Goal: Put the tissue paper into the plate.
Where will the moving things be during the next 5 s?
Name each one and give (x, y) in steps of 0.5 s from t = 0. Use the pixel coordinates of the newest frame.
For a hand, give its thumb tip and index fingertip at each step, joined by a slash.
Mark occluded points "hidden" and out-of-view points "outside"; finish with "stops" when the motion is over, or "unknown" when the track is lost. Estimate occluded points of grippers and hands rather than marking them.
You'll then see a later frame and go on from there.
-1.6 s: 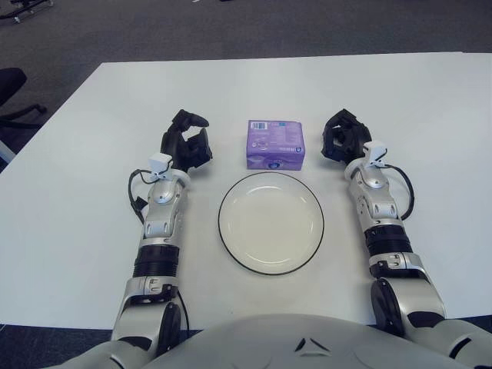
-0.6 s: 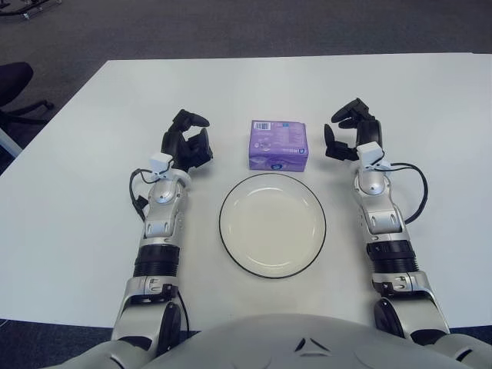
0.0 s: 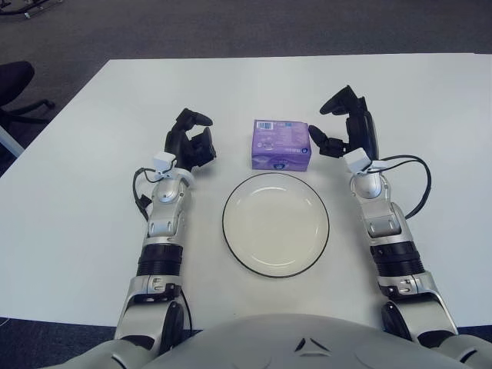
purple tissue pack: (278, 145) (278, 145) (278, 145) (278, 145) (278, 145) (278, 144) (278, 144) (279, 143) (282, 142) (290, 139) (299, 135)
right robot hand: (310, 126)/(320, 112) (299, 137)/(304, 109) (289, 147)/(288, 105) (282, 153)/(272, 105) (277, 157)/(263, 109) (274, 156)/(259, 109) (271, 156)/(258, 111) (269, 156)/(257, 113) (272, 156)/(260, 114) (282, 156)/(269, 113) (292, 155)/(279, 112)

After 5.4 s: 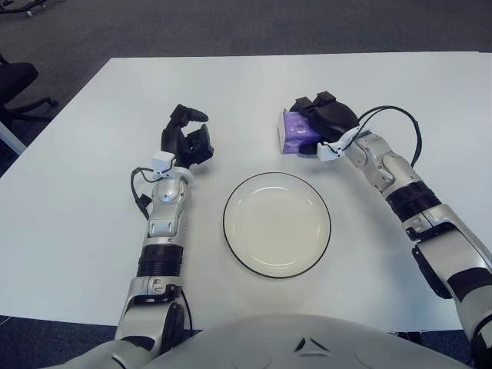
purple tissue pack: (307, 132) (312, 131) (315, 131) (313, 127) (305, 116) (294, 121) (287, 144) (283, 171) (285, 194) (286, 197) (283, 200)
right robot hand: (299, 150)/(290, 112) (307, 148)/(296, 112) (313, 149)/(300, 112) (311, 147)/(300, 105) (301, 143)/(292, 89) (294, 150)/(281, 91) (295, 171)/(271, 115) (300, 195)/(262, 145) (306, 215)/(258, 171) (307, 219)/(259, 173) (301, 227)/(258, 174)

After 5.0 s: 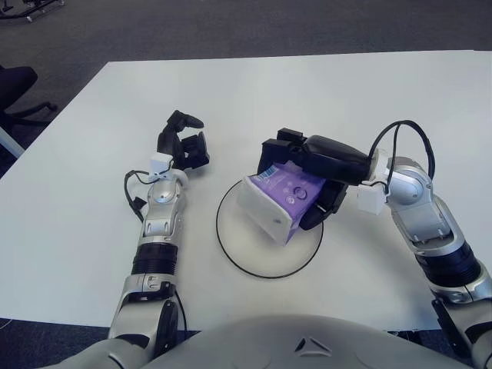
purple tissue pack: (283, 200) (275, 213) (267, 220) stops
right robot hand: (301, 227)/(258, 174) (303, 226)/(250, 176) (304, 225)/(244, 173) (306, 224)/(242, 161) (307, 217)/(245, 142) (306, 201)/(256, 119) (310, 177)/(277, 97) (312, 155)/(302, 86) (320, 134)/(323, 96) (341, 123)/(341, 108) (348, 129)/(348, 124)

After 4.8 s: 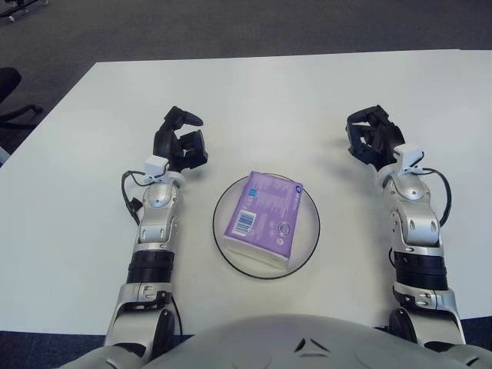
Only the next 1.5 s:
right robot hand: (348, 125)/(347, 120) (347, 134)/(349, 129) (341, 141)/(343, 135) (337, 148)/(337, 140)

